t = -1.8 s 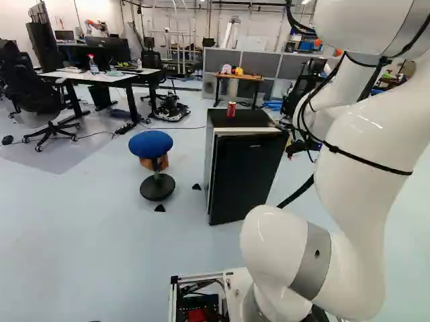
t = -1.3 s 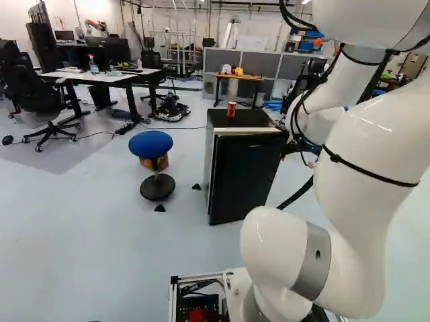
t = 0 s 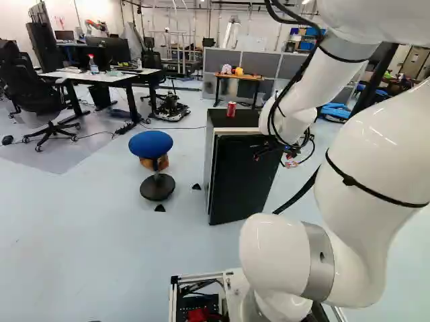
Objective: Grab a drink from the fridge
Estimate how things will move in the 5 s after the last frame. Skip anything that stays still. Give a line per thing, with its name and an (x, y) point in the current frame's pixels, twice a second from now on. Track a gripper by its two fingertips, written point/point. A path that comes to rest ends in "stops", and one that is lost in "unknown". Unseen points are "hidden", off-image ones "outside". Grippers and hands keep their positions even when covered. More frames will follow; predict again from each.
robot's right gripper: (257, 158)/(285, 157) (246, 155)/(272, 152) (238, 150)/(263, 147) (236, 149)/(261, 148) (235, 152)/(259, 153) (234, 151)/(259, 152) (234, 149)/(258, 150) (233, 148)/(257, 148) (232, 146)/(256, 147) stops

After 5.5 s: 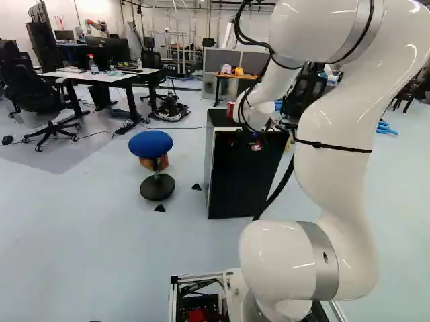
robot's right gripper: (232, 143)/(255, 144) (232, 148)/(256, 149) (231, 145)/(256, 146) (229, 134)/(253, 135) (228, 124)/(253, 125) (227, 117)/(251, 118) (226, 114)/(249, 114) (225, 111)/(247, 112) (224, 109)/(246, 109) (225, 106)/(245, 107) (225, 105)/(245, 107)

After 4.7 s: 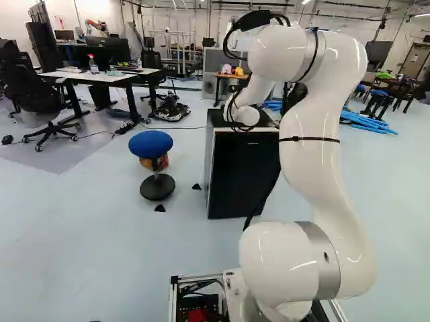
robot's right gripper: (225, 106)/(245, 107) (225, 105)/(245, 107) (225, 105)/(245, 107) (226, 106)/(245, 108) (224, 106)/(243, 108) (226, 106)/(240, 108) (230, 104)/(237, 105) (230, 99)/(238, 100) stops

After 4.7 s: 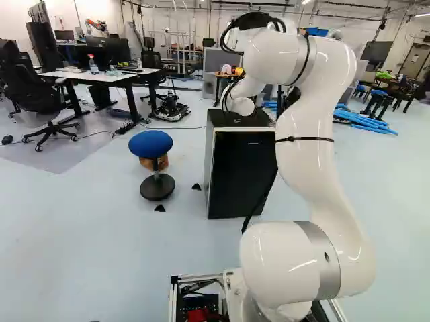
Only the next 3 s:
robot's right gripper: (230, 97)/(238, 98) (229, 99)/(238, 100) (229, 103)/(237, 103) (228, 111)/(237, 112) (228, 122)/(238, 123) (228, 133)/(239, 134) (228, 141)/(239, 141)

